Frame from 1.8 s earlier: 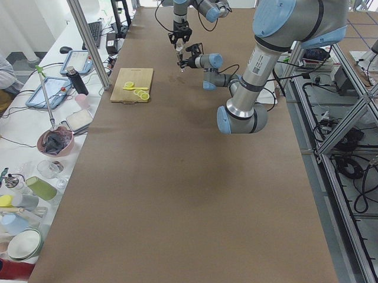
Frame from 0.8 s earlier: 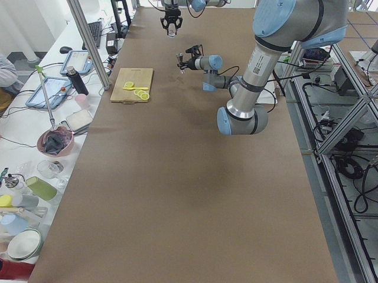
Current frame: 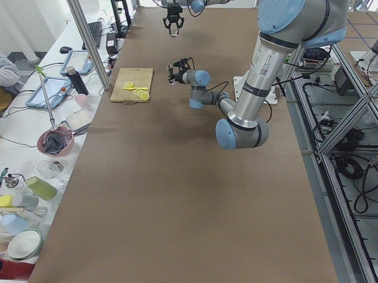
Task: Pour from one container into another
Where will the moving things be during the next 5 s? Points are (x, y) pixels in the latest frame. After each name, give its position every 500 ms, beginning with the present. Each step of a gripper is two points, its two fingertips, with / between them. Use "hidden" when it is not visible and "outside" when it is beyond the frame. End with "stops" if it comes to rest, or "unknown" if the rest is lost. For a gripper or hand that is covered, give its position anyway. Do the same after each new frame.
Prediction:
clear glass cup: (174, 31) (175, 27) (175, 28) (175, 29) (175, 30) (175, 31) (173, 33) (170, 36) (172, 38) (175, 40) (177, 41)
steel jigger: (171, 75) (165, 93) (167, 109) (170, 124) (164, 134) (161, 140) (169, 139) (177, 137) (181, 139) (184, 141) (188, 144)
robot's left gripper: (167, 80)/(170, 79) (162, 94)/(165, 93) (168, 111)/(171, 109) (169, 125)/(172, 124) (158, 140)/(161, 138) (156, 142)/(158, 140) (163, 144)/(165, 141) (175, 139)/(176, 136) (177, 142)/(178, 139) (181, 144)/(182, 141) (184, 145)/(185, 142)
robot's right gripper: (178, 36)/(172, 37) (179, 33)/(172, 33) (176, 33)/(170, 33) (179, 34)/(173, 35) (181, 35)/(176, 36) (178, 36)/(172, 37) (174, 38)/(168, 38) (173, 41)/(168, 40) (176, 44)/(171, 43) (179, 46)/(174, 45) (181, 47)/(175, 46)

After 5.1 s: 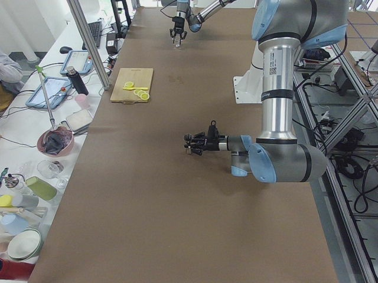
robot's left gripper: (185, 146)/(186, 141) (186, 148)/(188, 139) (190, 147)/(194, 134) (187, 139)/(192, 125) (176, 143)/(182, 128) (163, 158)/(166, 142) (170, 183)/(165, 165) (184, 202)/(178, 183) (184, 214)/(190, 192) (187, 220)/(194, 198) (187, 221)/(193, 199)
robot's right gripper: (181, 47)/(175, 46) (181, 48)/(176, 47) (182, 49)/(176, 48) (182, 50)/(176, 49) (184, 49)/(174, 47) (184, 47)/(173, 46) (182, 43)/(172, 41) (174, 32)/(165, 30) (167, 21)/(160, 17) (168, 15)/(166, 10) (174, 14)/(174, 9)

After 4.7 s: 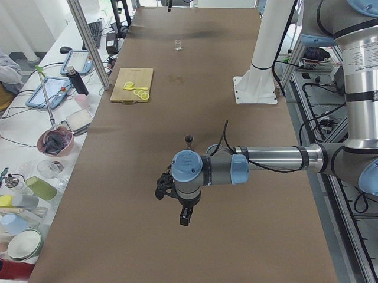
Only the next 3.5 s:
robot's right gripper: (170, 14)/(169, 9) (177, 14)/(177, 8) (180, 12)/(182, 6) (187, 13)/(189, 8) (190, 13)/(192, 8) stops

